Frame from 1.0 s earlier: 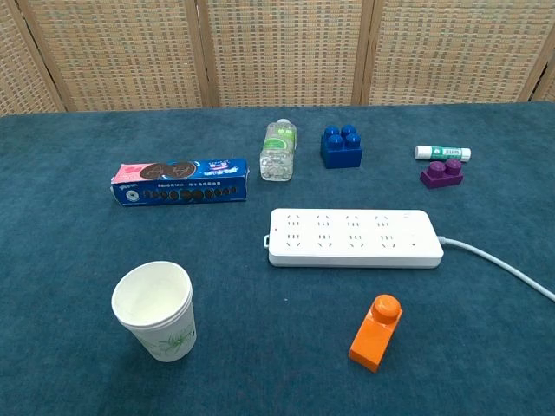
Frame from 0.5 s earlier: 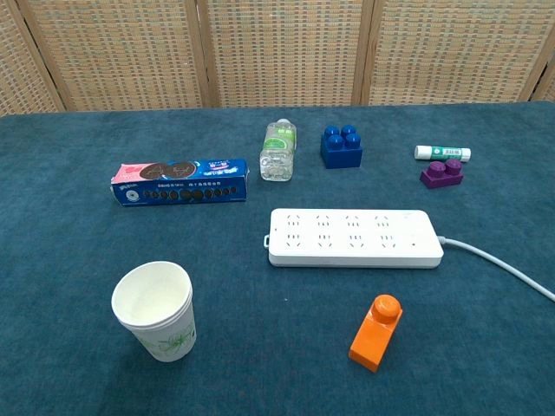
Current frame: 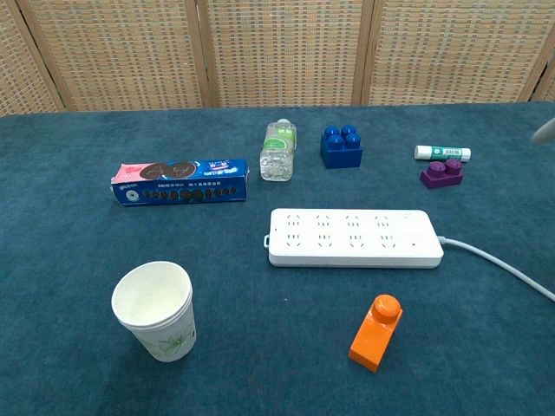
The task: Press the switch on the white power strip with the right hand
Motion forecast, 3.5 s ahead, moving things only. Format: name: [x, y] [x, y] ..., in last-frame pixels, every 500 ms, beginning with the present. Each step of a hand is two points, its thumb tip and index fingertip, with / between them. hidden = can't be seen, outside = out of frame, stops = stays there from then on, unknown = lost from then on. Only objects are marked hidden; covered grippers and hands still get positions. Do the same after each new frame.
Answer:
silver and black five-fingered robot hand: [553, 146]/[534, 140] [447, 210]/[401, 214] [440, 215]/[399, 220] [451, 217]/[412, 226] [447, 218]/[410, 229] [455, 193]/[415, 200] [508, 104]/[455, 95] outside

